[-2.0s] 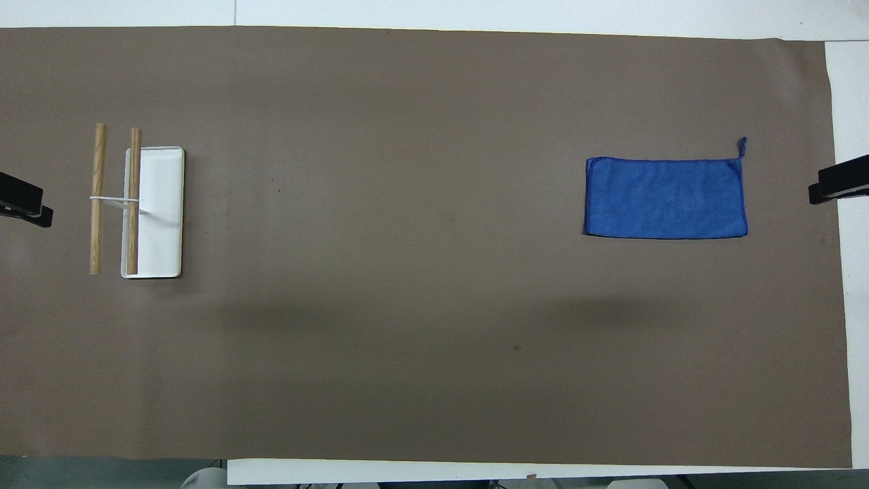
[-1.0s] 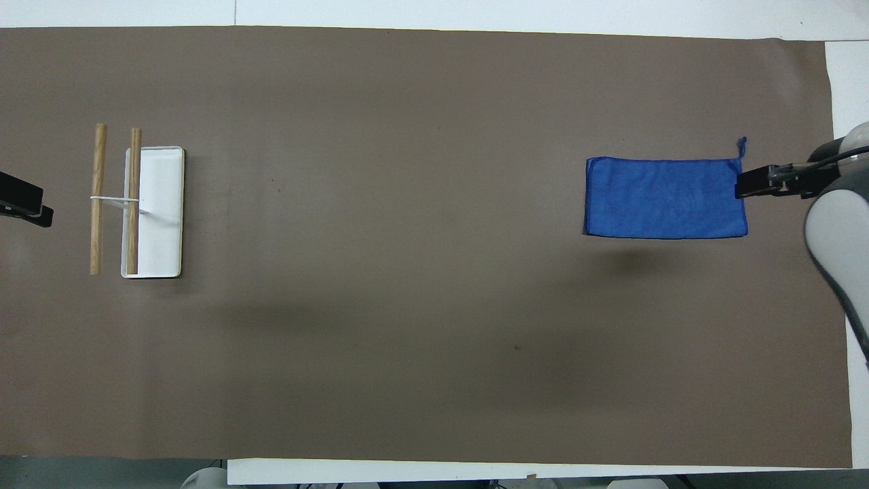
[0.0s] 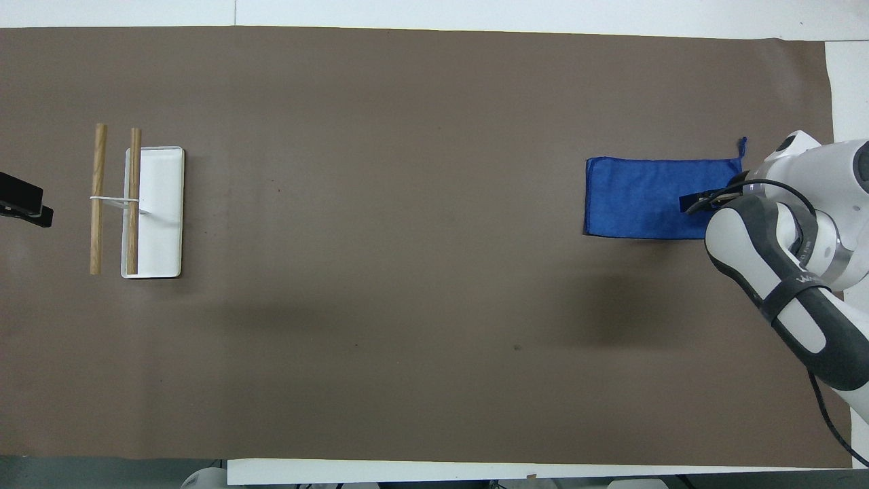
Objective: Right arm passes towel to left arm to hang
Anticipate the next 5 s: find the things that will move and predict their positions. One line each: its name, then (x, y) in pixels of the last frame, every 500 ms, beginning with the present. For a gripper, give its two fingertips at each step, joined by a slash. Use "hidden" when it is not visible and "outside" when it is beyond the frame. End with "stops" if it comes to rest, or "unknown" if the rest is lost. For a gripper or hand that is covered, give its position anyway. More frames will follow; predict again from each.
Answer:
blue towel: (665, 198) (666, 198) (667, 198) (632, 194) (563, 211) (428, 221) (287, 204) (238, 205) (238, 205) (239, 205) (241, 213)
robot's left gripper: (53, 219)/outside (53, 219)/outside (53, 219)/outside (53, 219)/outside (60, 217)/outside (145, 187)/(118, 247) (186, 176)/(188, 240) (209, 176)/(216, 238) (224, 190)/(228, 224) (231, 207)/(231, 209) (230, 205)/(230, 207)
robot's right gripper: (726, 199)/(684, 204) (715, 201)/(682, 205) (698, 201)/(696, 201) (664, 190)/(662, 190) (569, 195)/(567, 193) (427, 206)/(425, 204) (302, 187)/(301, 183) (257, 190)/(256, 187) (256, 190)/(255, 187) (257, 190)/(257, 187) (260, 198)/(258, 177)

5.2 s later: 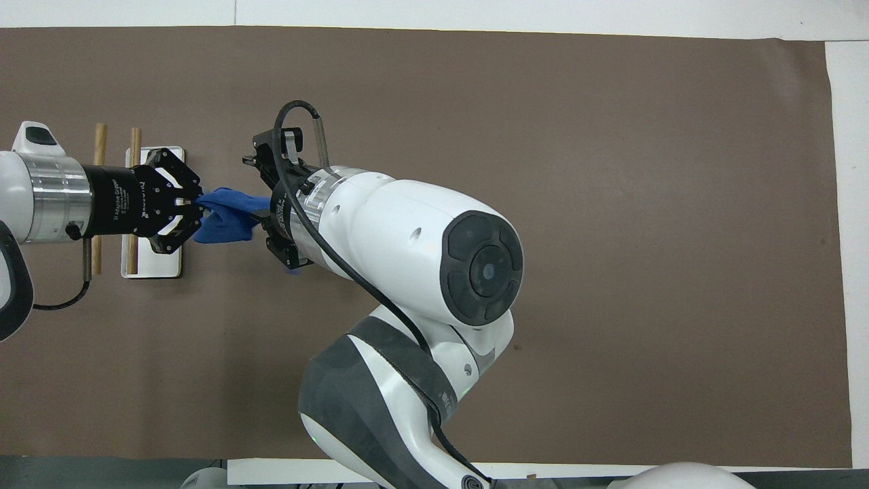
blue towel: (242, 217) (256, 201) (225, 190) (180, 176) (149, 178) (127, 174) (107, 166) (98, 165) (85, 169) (88, 178) (95, 184)
robot's left gripper: (228, 202)/(228, 203) (215, 174)/(215, 176) (200, 161)/(199, 162) (156, 142)/(155, 143) (118, 149)/(118, 150) (90, 142)/(90, 143) (66, 130)/(65, 131) (56, 132)/(55, 132) (24, 143)/(23, 144) (38, 158)/(34, 159) (61, 169)/(23, 175)
robot's right gripper: (266, 207)/(260, 164) (393, 203)/(348, 157) (627, 175)/(565, 165) (815, 175)/(742, 182) (843, 188)/(772, 194) (868, 206)/(797, 213) stops

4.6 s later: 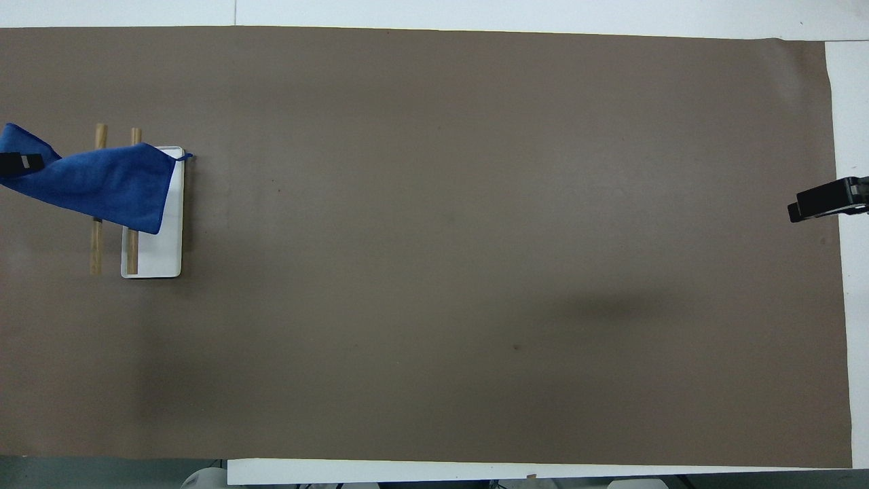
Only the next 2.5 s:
blue towel: (90, 181) (98, 185) (119, 186) stops
robot's left gripper: (46, 161)/(33, 163) (63, 171)/(20, 182) (66, 178)/(18, 193) (42, 194)/outside (59, 223)/outside (83, 228)/(14, 232)

